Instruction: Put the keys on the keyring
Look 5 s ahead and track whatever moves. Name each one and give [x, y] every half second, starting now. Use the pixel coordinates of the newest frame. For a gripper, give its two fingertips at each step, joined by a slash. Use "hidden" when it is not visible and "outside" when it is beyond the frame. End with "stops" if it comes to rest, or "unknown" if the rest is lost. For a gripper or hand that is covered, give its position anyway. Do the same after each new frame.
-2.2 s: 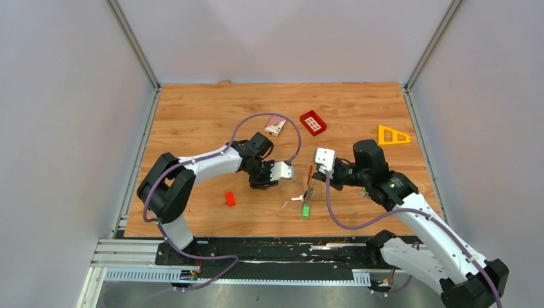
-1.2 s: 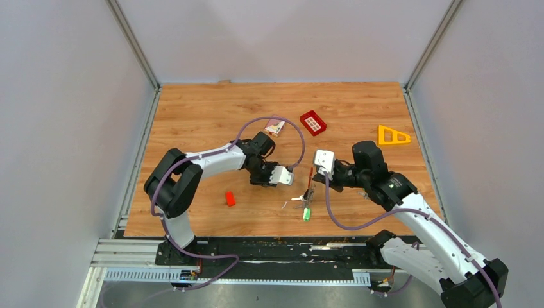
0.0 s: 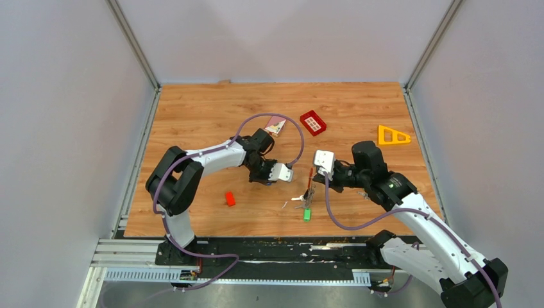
robot's left gripper: [267, 182]/[266, 184] [268, 182]/[267, 184] [268, 182]/[267, 184] [268, 182]/[267, 185] [269, 183]/[269, 183] [268, 185]/[268, 185] [268, 188]/[268, 189] [268, 188]/[268, 188] [268, 186]/[268, 186] [275, 171]/[275, 171] [279, 169]/[279, 169]
robot's right gripper: [313, 179]/[313, 178] [313, 179]/[313, 178] [313, 179]/[313, 178] [313, 179]/[313, 179] [313, 179]/[313, 179] [313, 179]/[313, 179] [312, 179]/[313, 179] [312, 180]/[313, 179] [312, 181]/[312, 180] [307, 179]/[307, 178] [299, 177]/[299, 176]

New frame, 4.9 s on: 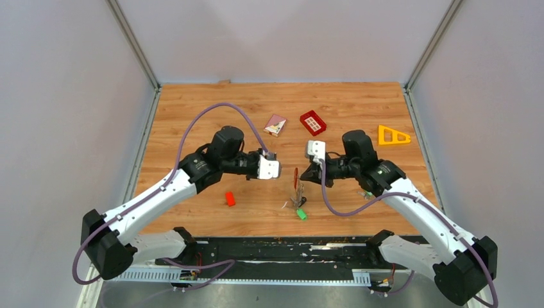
red-handled keyring with keys and green tag: [298, 194] [295, 188] stops
robot's left gripper: [279, 168]/[279, 168] [286, 175]/[286, 175] [292, 175]/[292, 175] [288, 167]/[288, 167] [283, 168]/[283, 168] [288, 170]/[288, 170] [291, 169]/[291, 169] stops
robot's right gripper: [300, 178]/[300, 178] [296, 168]/[296, 167] [297, 163]/[297, 162] [298, 163]/[298, 163] [297, 166]/[297, 166] stops

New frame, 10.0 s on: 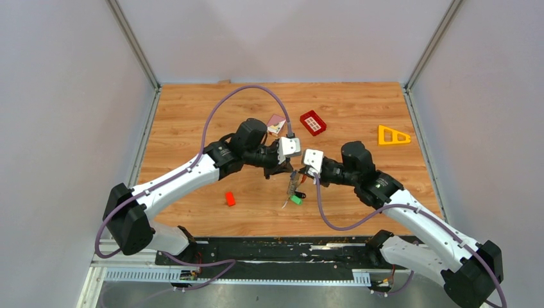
key with blue tag: [292, 175] [293, 176] [293, 173] [294, 173] [295, 176] [297, 179] [296, 179] [281, 171] [285, 178] [267, 180] [261, 181]
robot's left gripper: [292, 170]/[292, 170] [290, 171]/[290, 171] [291, 167]/[291, 167] [292, 169]/[292, 169] [294, 173]/[294, 173] [295, 176]/[295, 176] [295, 176]/[295, 176] [279, 168]/[279, 168] [284, 176]/[284, 176] [267, 177]/[267, 177] [258, 185]/[258, 185]

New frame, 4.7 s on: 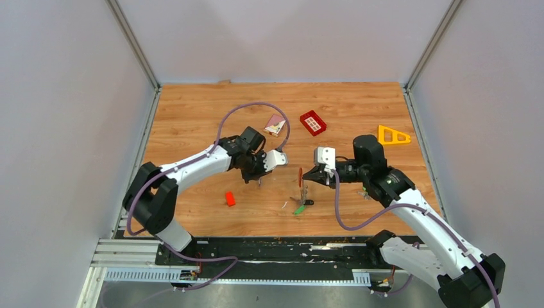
robot's left gripper: [258, 180]/[258, 180] [262, 179]/[263, 184] [279, 156]/[280, 176] [295, 168]/[294, 181] [298, 174]/[297, 180] [297, 176]/[297, 176] [293, 172]/[293, 172] [291, 176]/[291, 176] stops

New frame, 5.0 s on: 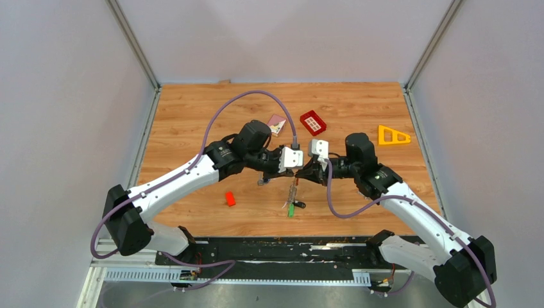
key with blue tag: [264, 180] [264, 180] hidden hidden hidden hidden hidden [265, 184] [265, 184] [265, 187] [262, 192]
robot's left gripper: [293, 176]/[293, 176] [287, 164]/[287, 179] [270, 165]/[272, 179] [265, 168]/[268, 182] [262, 171]/[263, 183] [261, 175]/[262, 185] [262, 180]/[262, 185] [262, 185]/[262, 185] [263, 183]/[263, 183] [262, 188]/[262, 188] [259, 192]/[259, 192]
robot's right gripper: [295, 174]/[295, 174] [299, 176]/[299, 175] [303, 181]/[303, 180] stops

